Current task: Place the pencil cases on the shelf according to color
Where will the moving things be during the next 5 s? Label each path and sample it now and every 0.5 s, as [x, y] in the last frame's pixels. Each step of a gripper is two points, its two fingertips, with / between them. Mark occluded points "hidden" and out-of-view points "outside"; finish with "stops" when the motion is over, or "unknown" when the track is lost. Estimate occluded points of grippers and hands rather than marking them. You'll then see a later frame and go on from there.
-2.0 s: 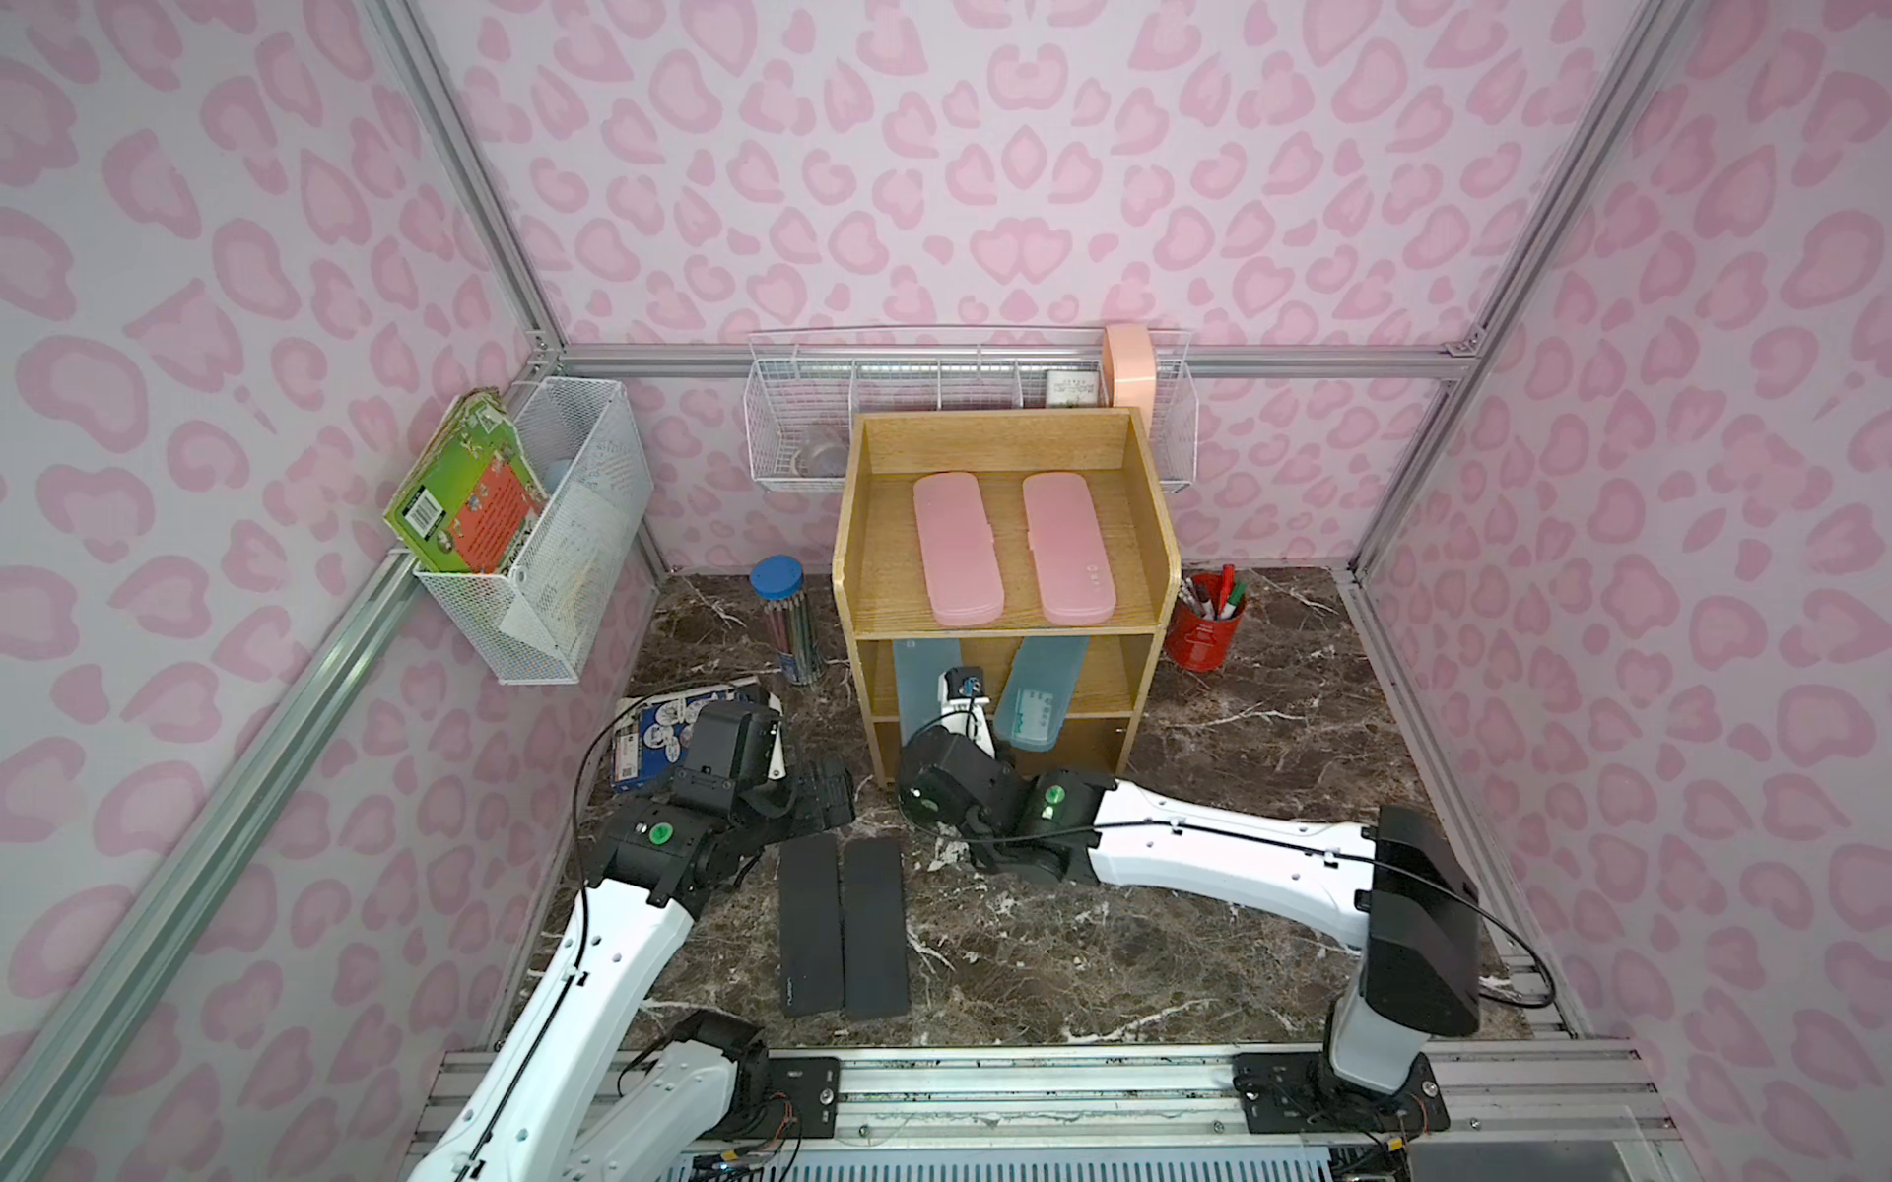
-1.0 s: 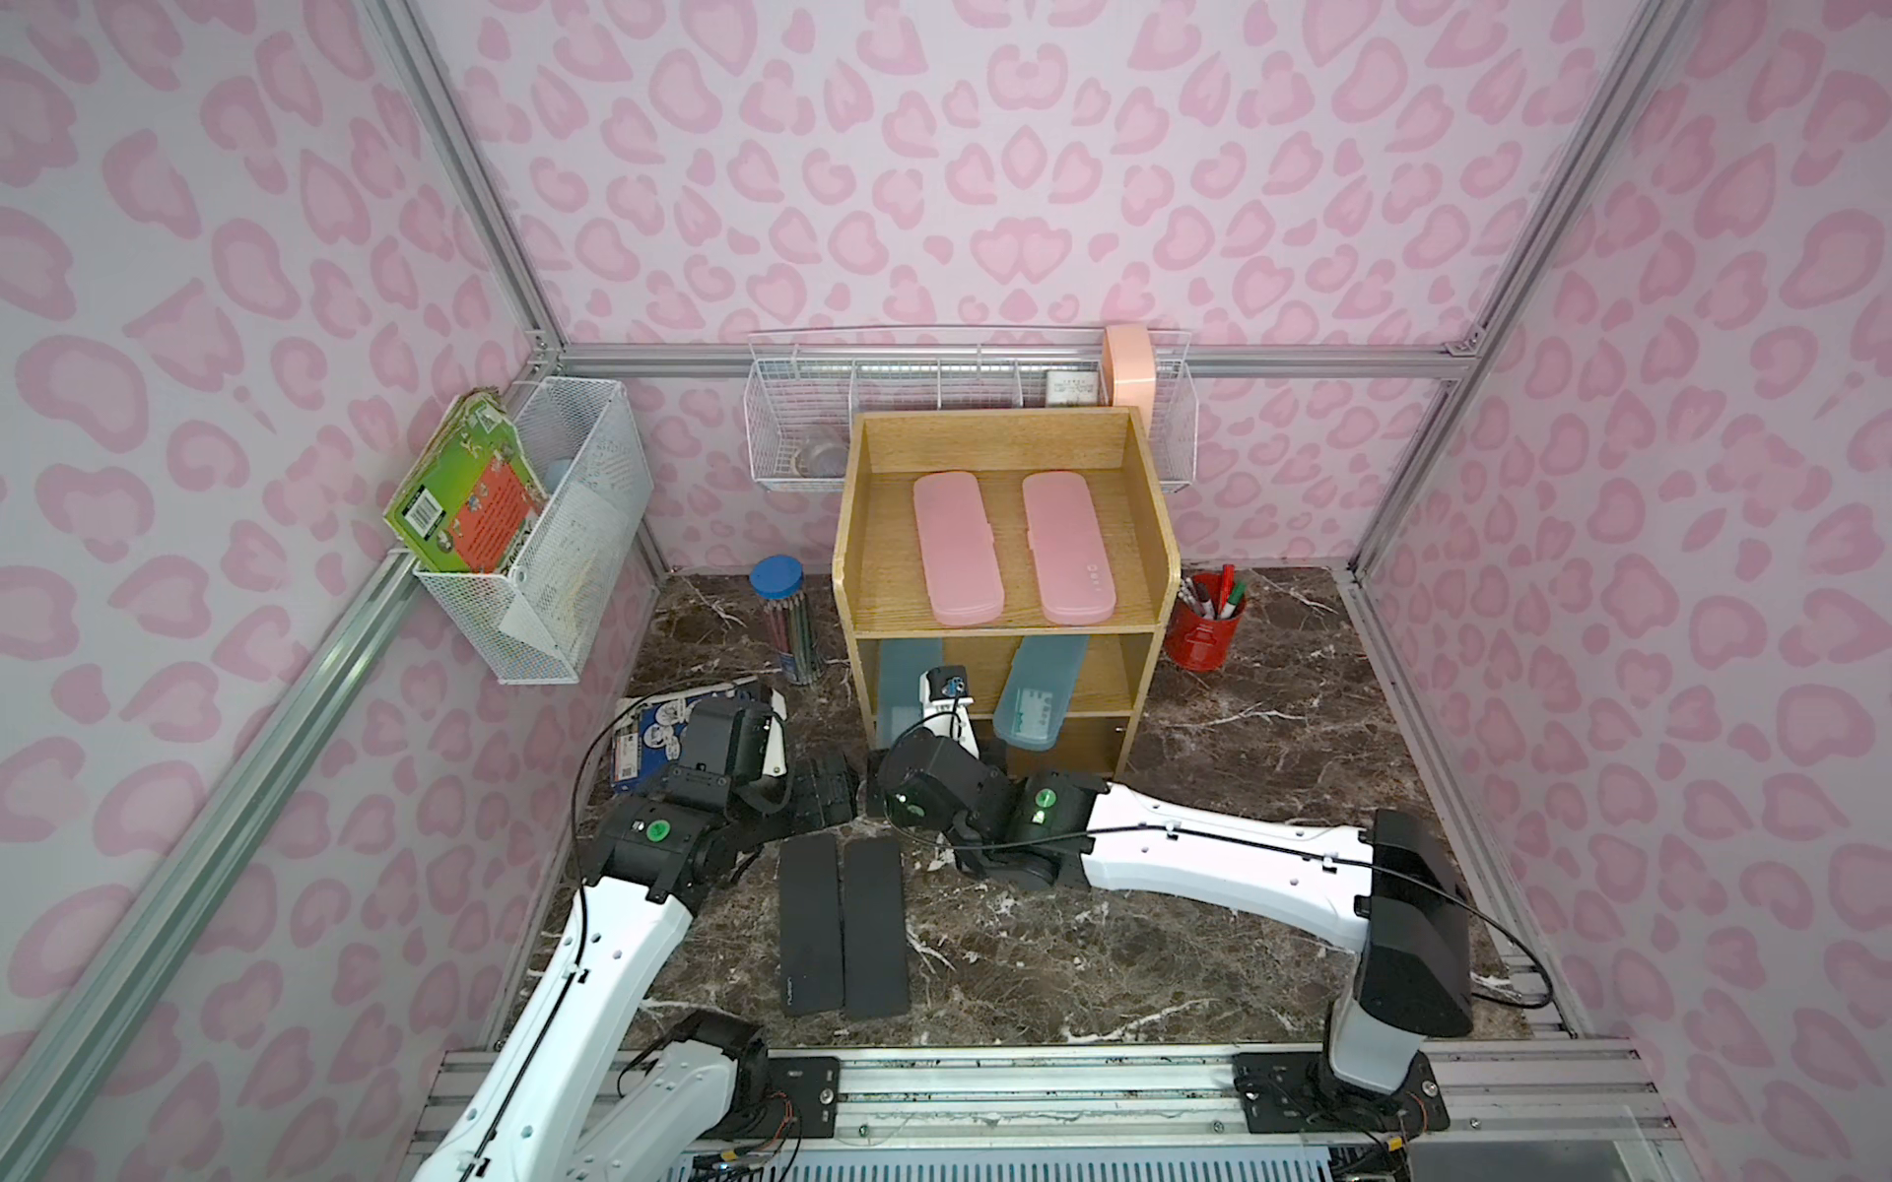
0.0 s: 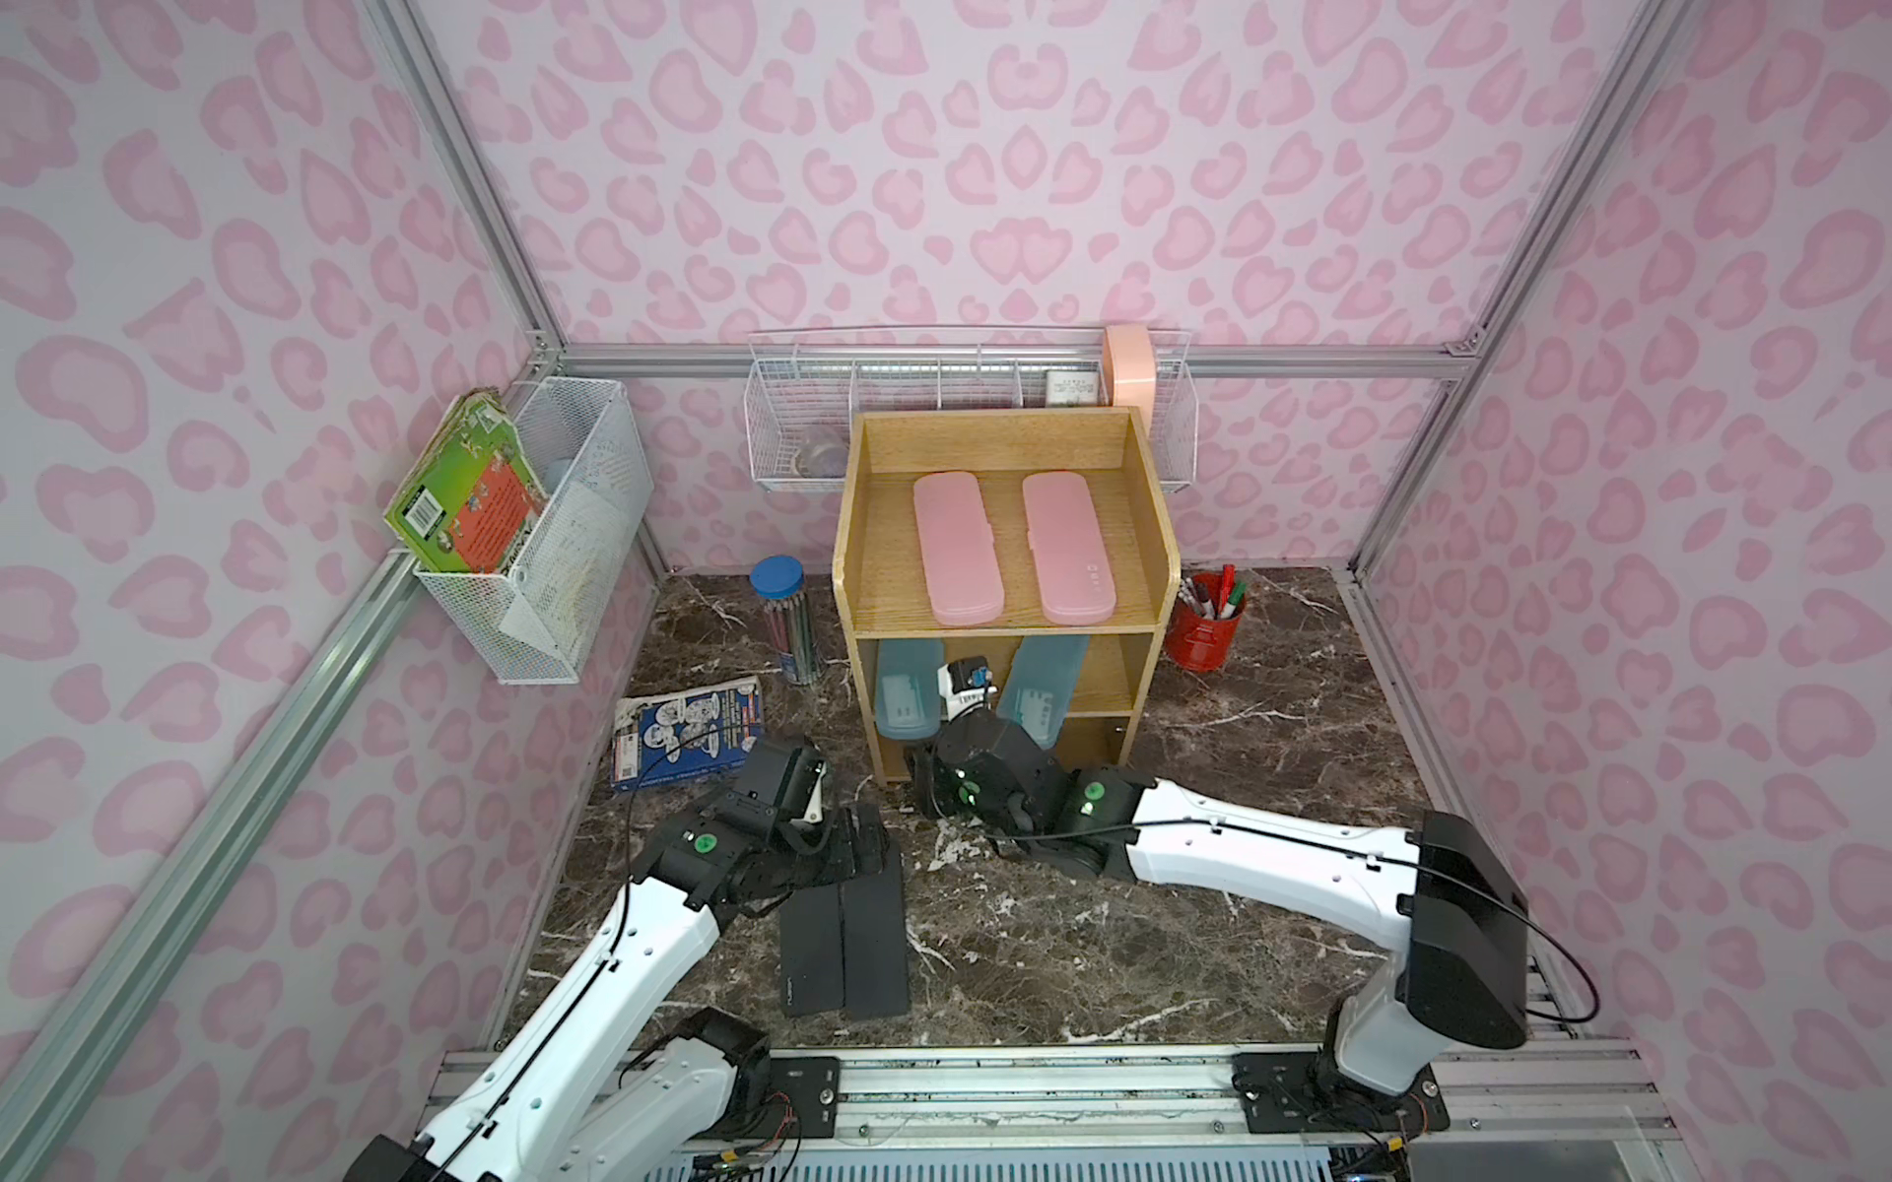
black pencil case: [875, 925] [875, 925] [875, 925] [875, 925] [908, 931] [1002, 925] [1002, 925] [1010, 923] [1024, 919] [1044, 913] [1045, 909]
left gripper: [881, 869]/[881, 827] [918, 916]/[918, 869] [937, 918]/[942, 868] [913, 934]/[925, 889] [964, 931]/[973, 889] [1049, 904]/[1055, 857] [927, 919]/[937, 876] [877, 931]/[888, 888] [878, 938]/[886, 894] [904, 921]/[905, 872] [871, 921]/[876, 874]
right gripper: [913, 774]/[931, 748] [963, 920]/[966, 883] [1044, 956]/[1039, 915] [1100, 963]/[1088, 916] [1129, 957]/[1117, 910] [1162, 954]/[1150, 904] [1046, 963]/[1051, 913] [983, 962]/[996, 913] [963, 955]/[980, 910] [1023, 965]/[1071, 946] [1025, 974]/[1078, 962]

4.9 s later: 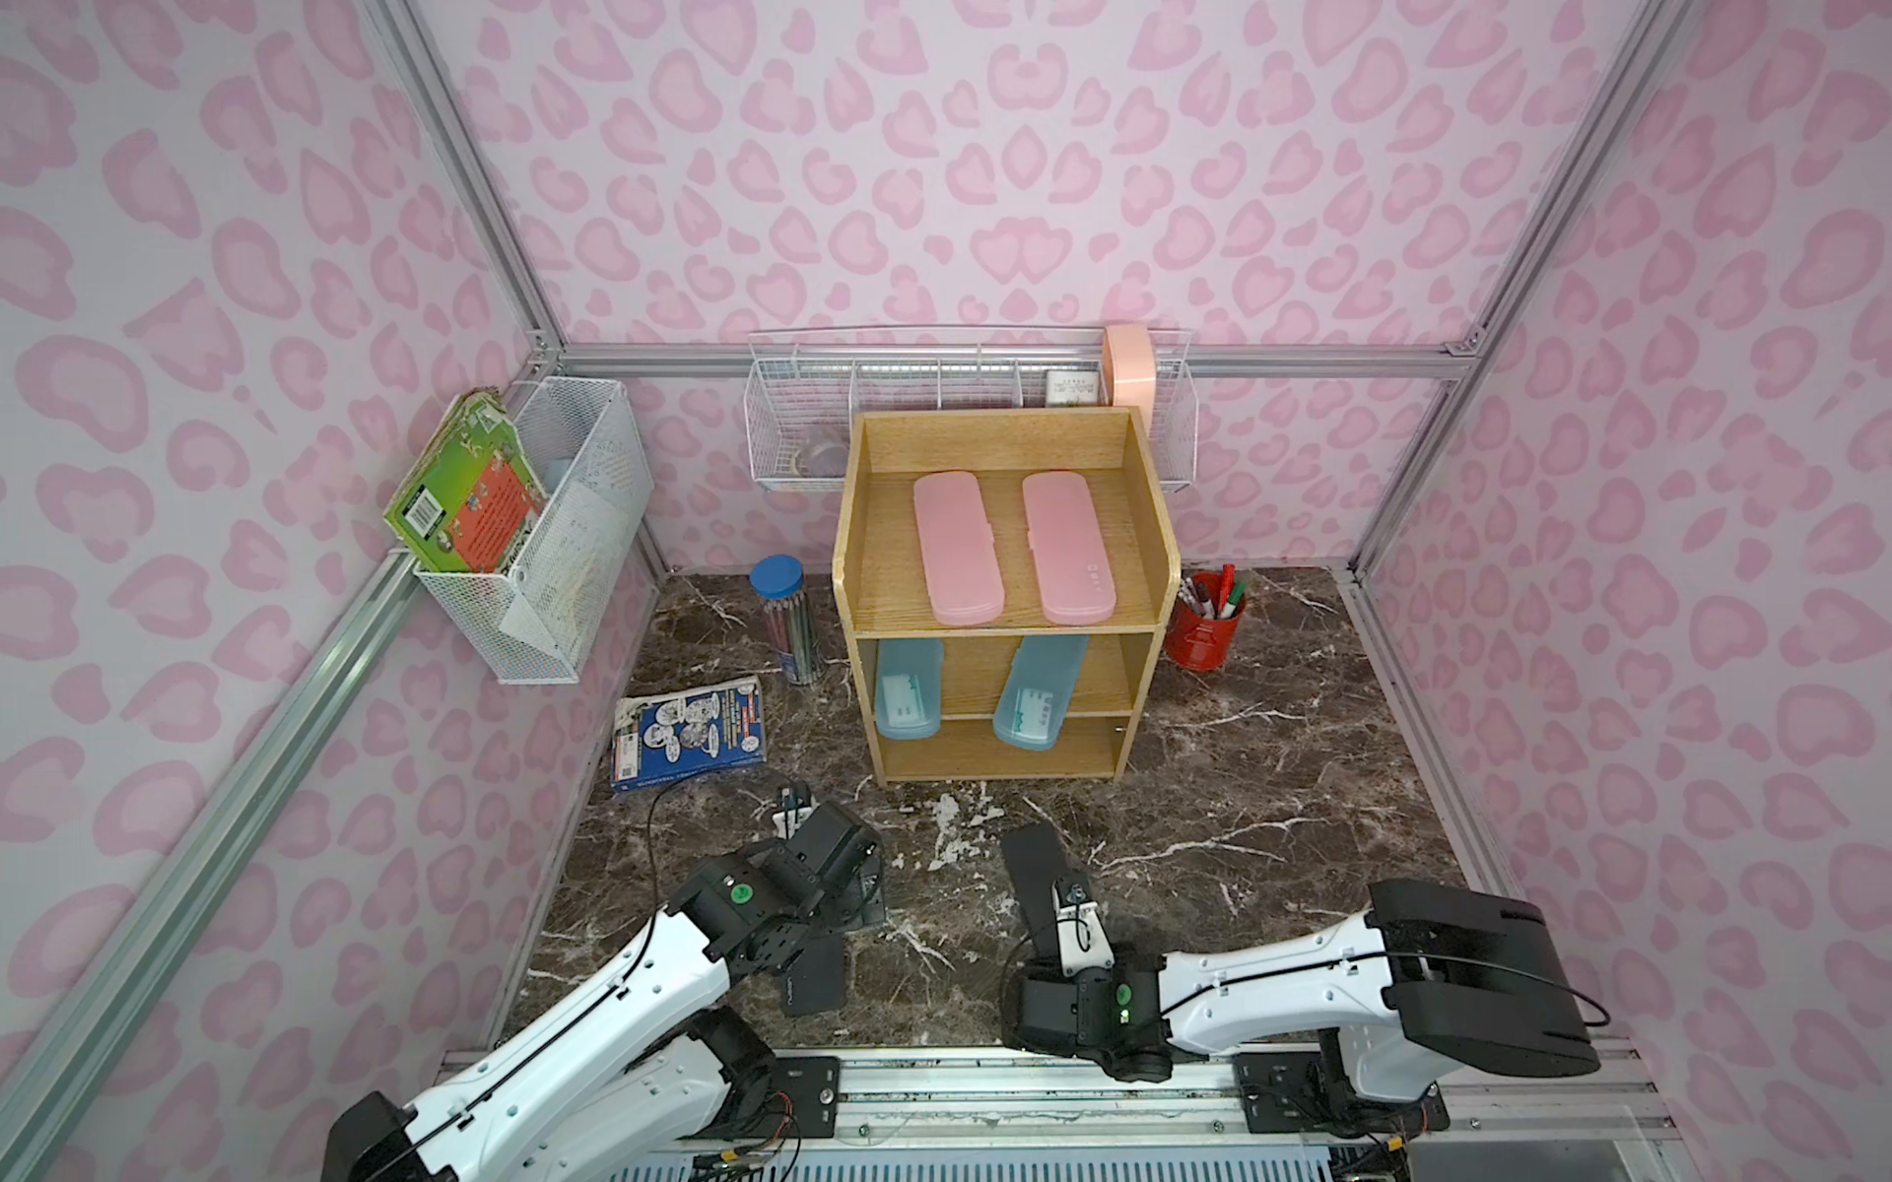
black pencil case: [1044, 910] [1049, 904] [1067, 830] [1049, 777] [1051, 797] [1049, 796] [1041, 778] [1036, 771] [1031, 761] stops
black pencil case: [810, 925] [810, 925] [810, 925] [810, 925] [810, 925] [820, 922] [848, 923] [871, 928] [891, 931] [936, 923] [958, 919]
left gripper: [875, 919]/[881, 872] [854, 931]/[857, 884] [866, 925]/[872, 878] [866, 931]/[875, 886] [861, 940]/[873, 896] [872, 938]/[885, 895] [903, 926]/[911, 881] [922, 931]/[928, 884] [947, 939]/[955, 891] [976, 925]/[983, 876] [925, 927]/[933, 878]
right gripper: [1023, 972]/[1076, 960] [1032, 981]/[1085, 969] [1046, 895]/[1094, 884] [1029, 824]/[1073, 810] [1032, 871]/[1075, 854] [1035, 876]/[1077, 858] [1035, 840]/[1079, 820] [1033, 839]/[1072, 817] [1056, 910]/[1073, 877] [1065, 962]/[1065, 918] [979, 978]/[1003, 943]

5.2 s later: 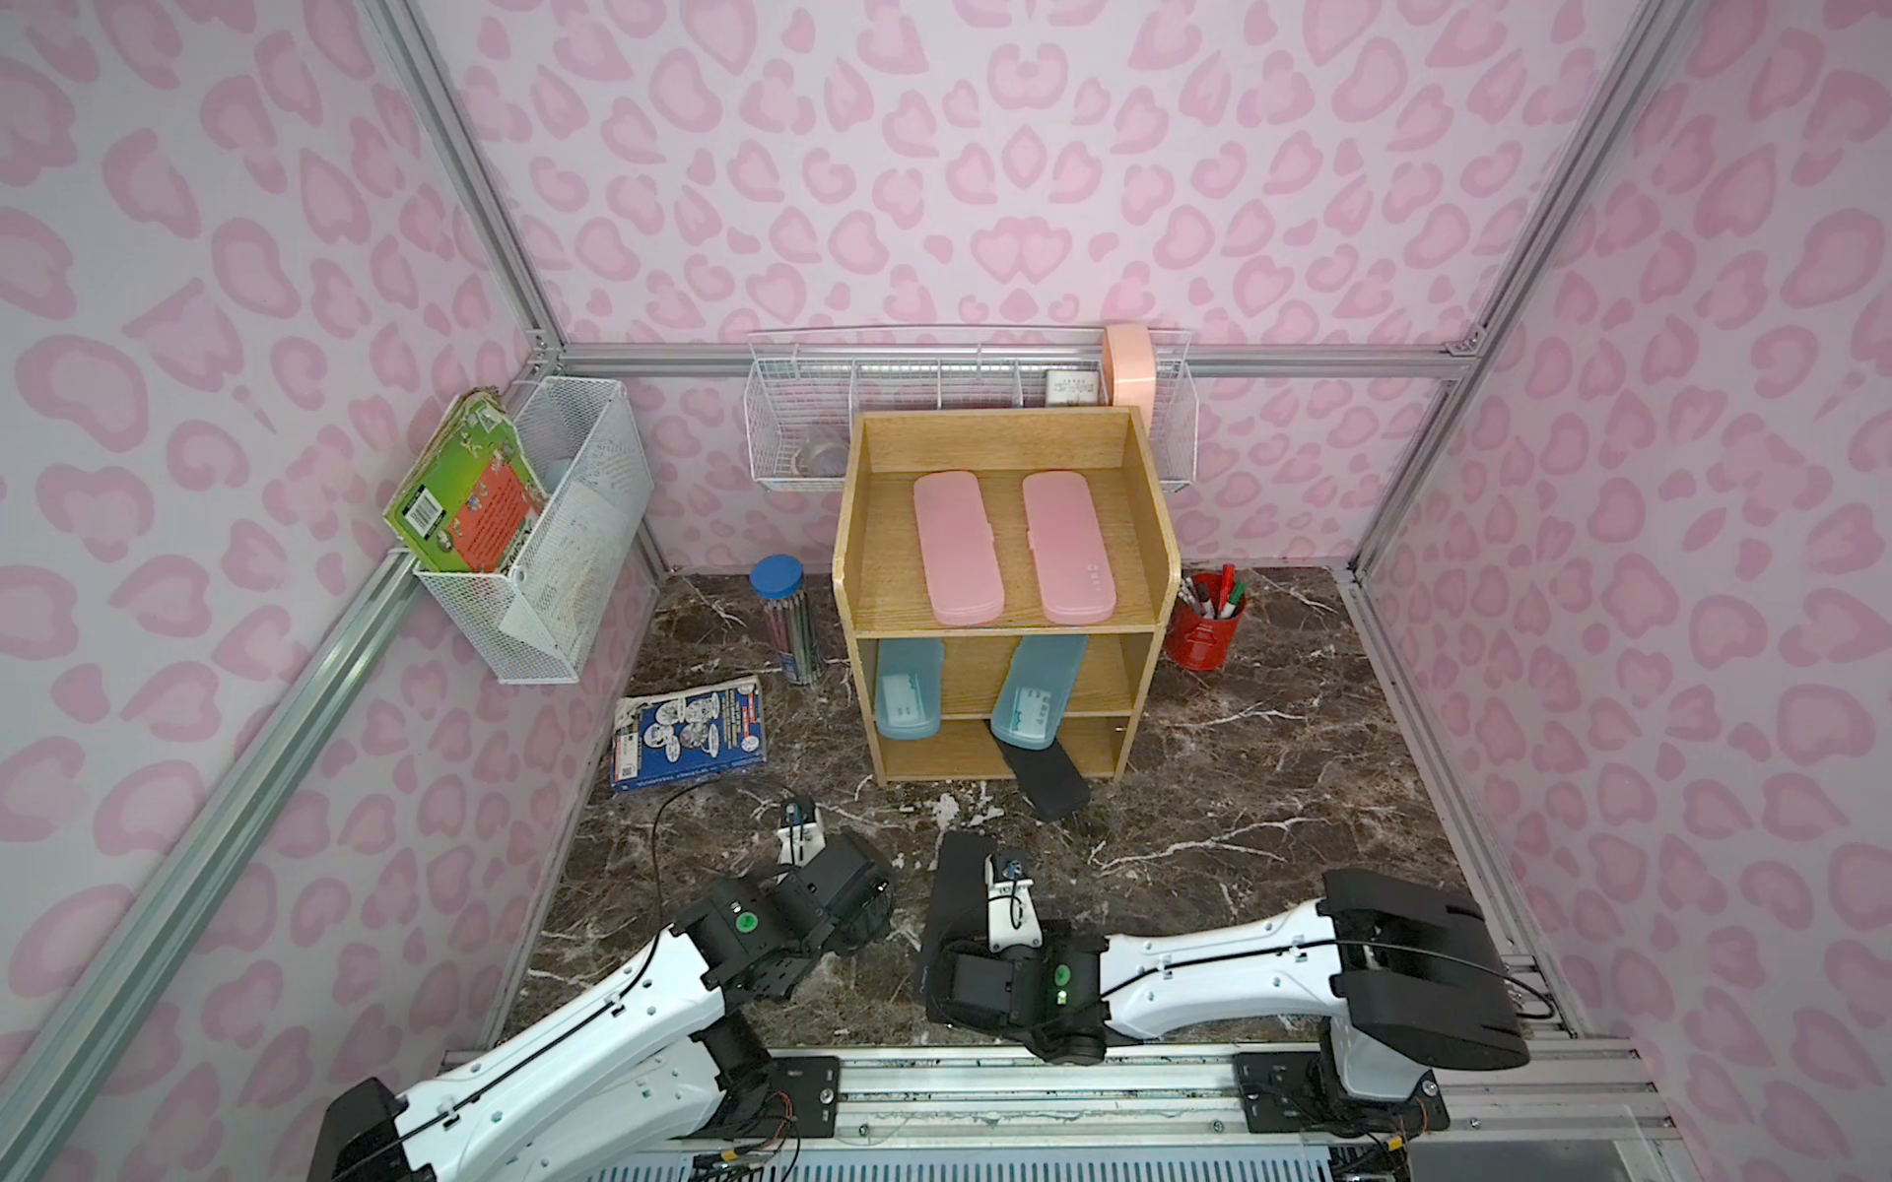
black pencil case: [958, 919] [962, 919] [983, 915] [1008, 910] [1010, 914] [1016, 923] [1004, 886] [956, 798] [934, 775] stops
left gripper: [884, 934]/[893, 886] [865, 940]/[873, 893] [860, 934]/[866, 886] [863, 935]/[868, 887] [869, 936]/[872, 888] [869, 928]/[873, 881] [868, 910]/[871, 863] [864, 866]/[852, 819] stops
right gripper: [925, 981]/[967, 954] [896, 977]/[930, 941] [910, 974]/[942, 938] [958, 978]/[997, 948] [962, 995]/[1012, 970] [980, 1008]/[1038, 991] [976, 963]/[1030, 948] [931, 857]/[977, 840] [908, 834]/[953, 816] [902, 884]/[943, 860] [905, 875]/[946, 851]

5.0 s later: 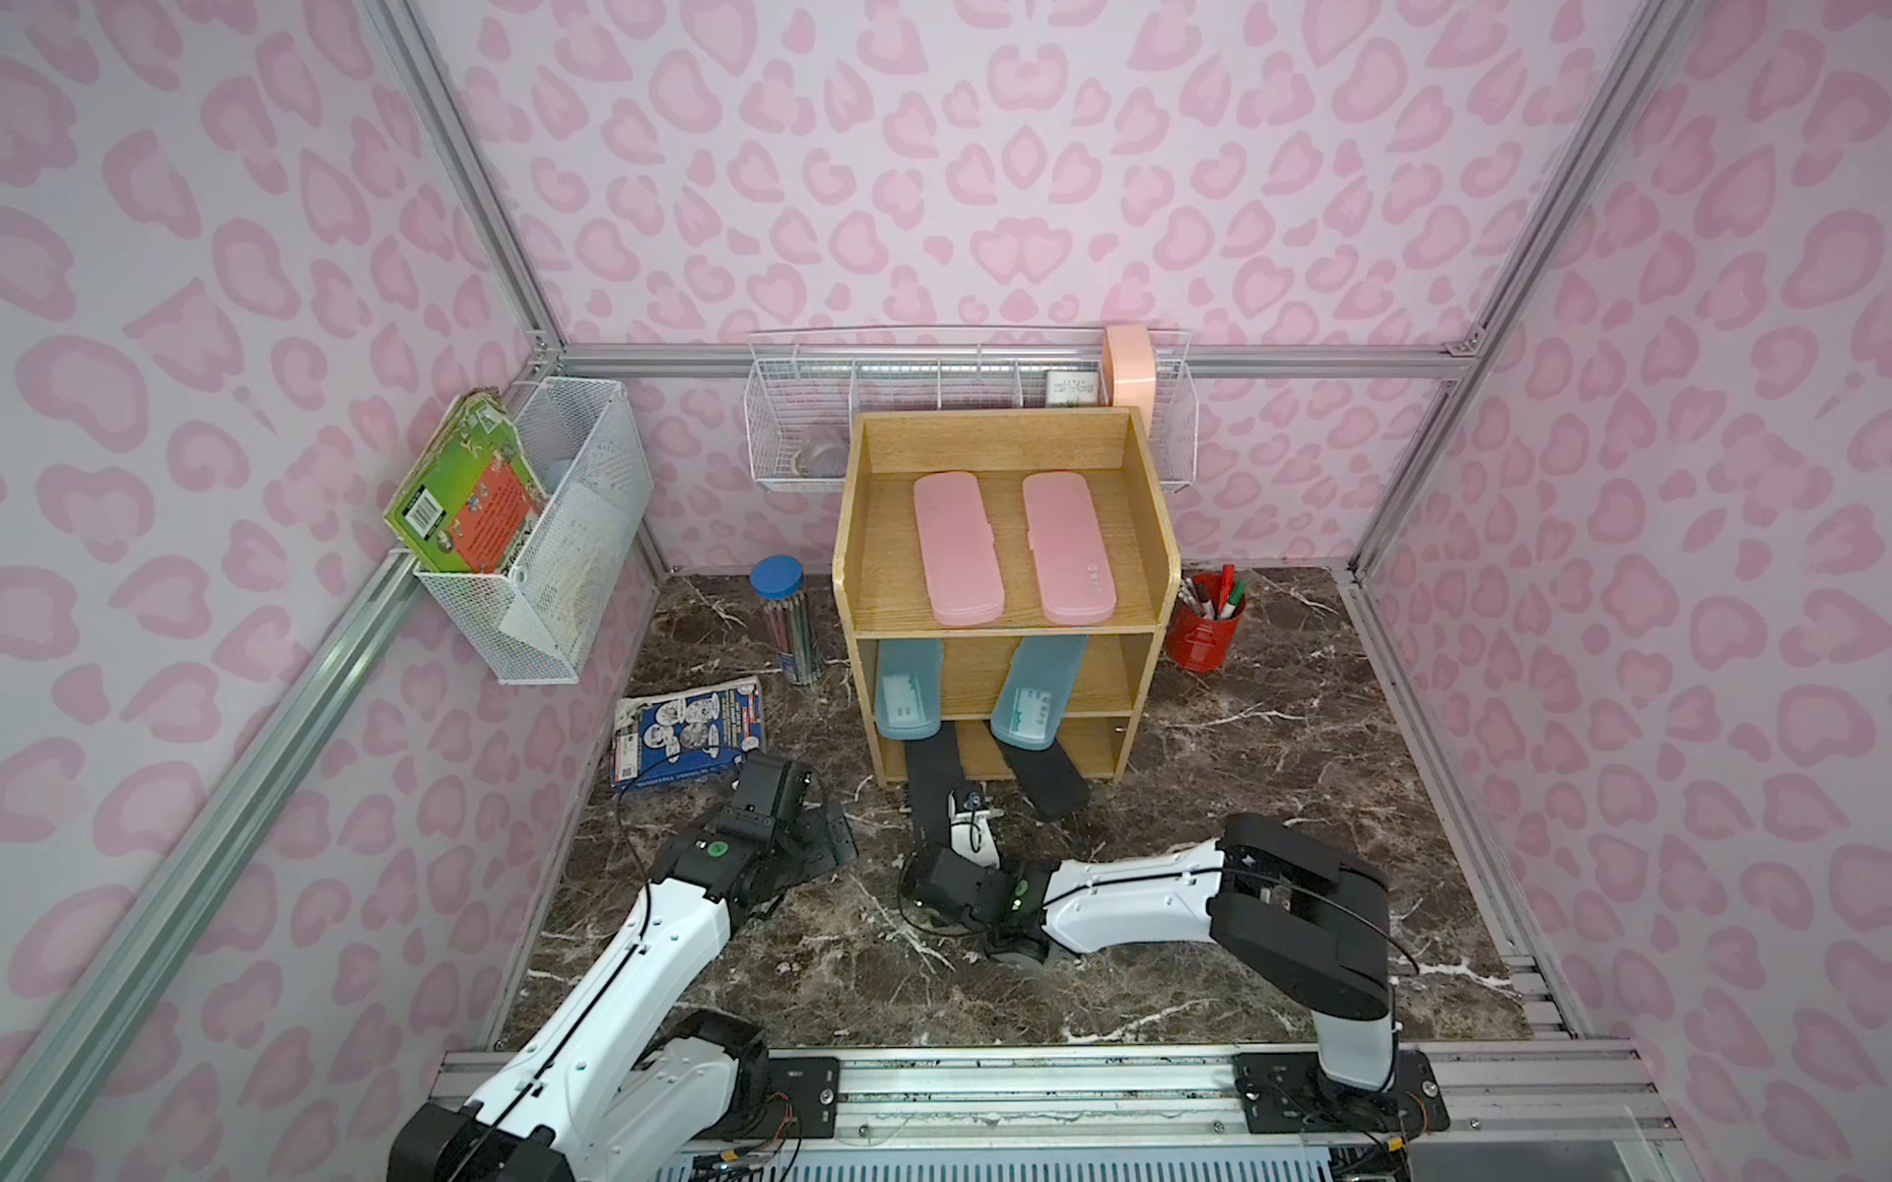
black pencil case: [934, 786] [916, 754] stops
left gripper: [857, 860]/[843, 810] [854, 857]/[839, 807] [853, 859]/[839, 808] [853, 856]/[839, 806] [854, 850]/[839, 802] [813, 836]/[830, 793] [745, 817]/[814, 779] [677, 798]/[798, 765] [706, 767]/[815, 749] [716, 745]/[822, 735] [713, 742]/[822, 730]
right gripper: [905, 875]/[946, 851] [896, 821]/[937, 804] [897, 832]/[935, 811] [997, 873]/[1026, 845] [1063, 853]/[1092, 823] [1106, 815]/[1143, 786] [1175, 795]/[1219, 765] [1245, 774]/[1295, 745] [1265, 771]/[1342, 759] [1273, 752]/[1375, 750] [1265, 751]/[1372, 745]

